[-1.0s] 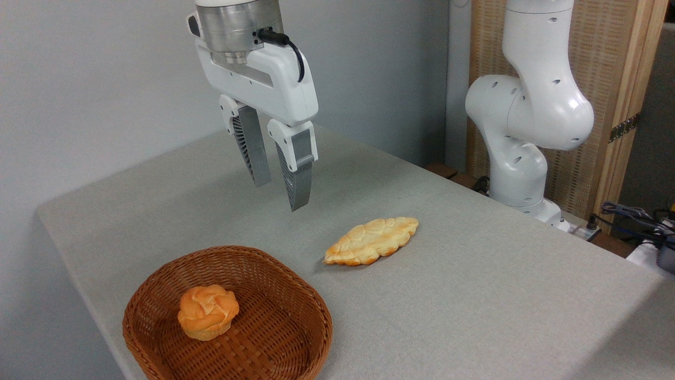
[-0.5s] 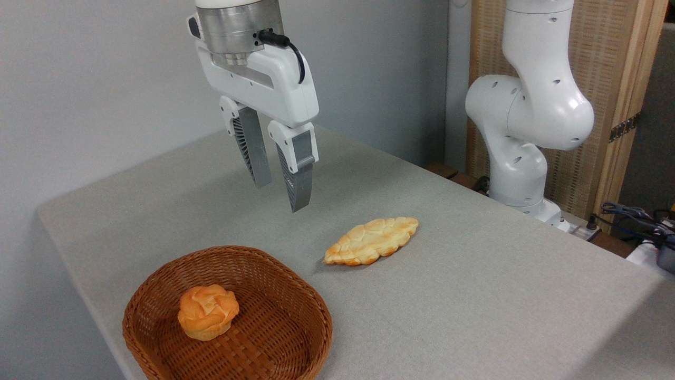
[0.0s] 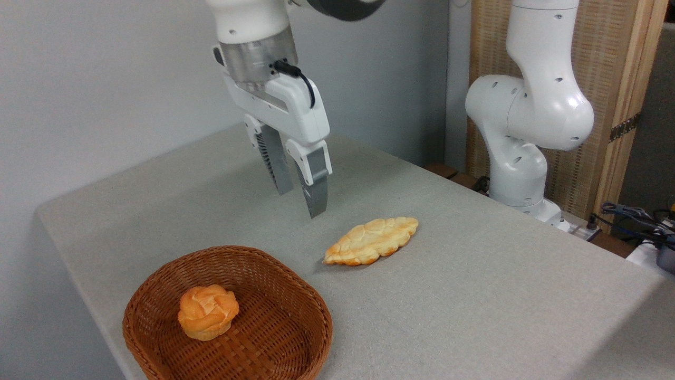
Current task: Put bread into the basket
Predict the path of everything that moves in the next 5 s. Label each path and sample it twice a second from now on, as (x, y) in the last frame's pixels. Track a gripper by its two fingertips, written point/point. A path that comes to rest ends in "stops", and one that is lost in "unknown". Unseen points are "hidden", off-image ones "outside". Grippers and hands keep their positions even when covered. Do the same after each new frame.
long braided bread: (371, 241) (371, 241) (371, 242) (373, 242) (374, 242) (372, 240) (325, 221) (249, 224) (208, 238) (231, 312) (248, 359)
robot gripper: (285, 193)/(317, 215) (335, 214)/(362, 235) (353, 234)/(378, 254) (358, 238)/(383, 257) (360, 240)/(383, 257) (359, 239)/(377, 253) (312, 217)/(331, 232) (237, 218)/(257, 236) (198, 231)/(219, 252) (192, 232)/(214, 257) (197, 227)/(224, 255)

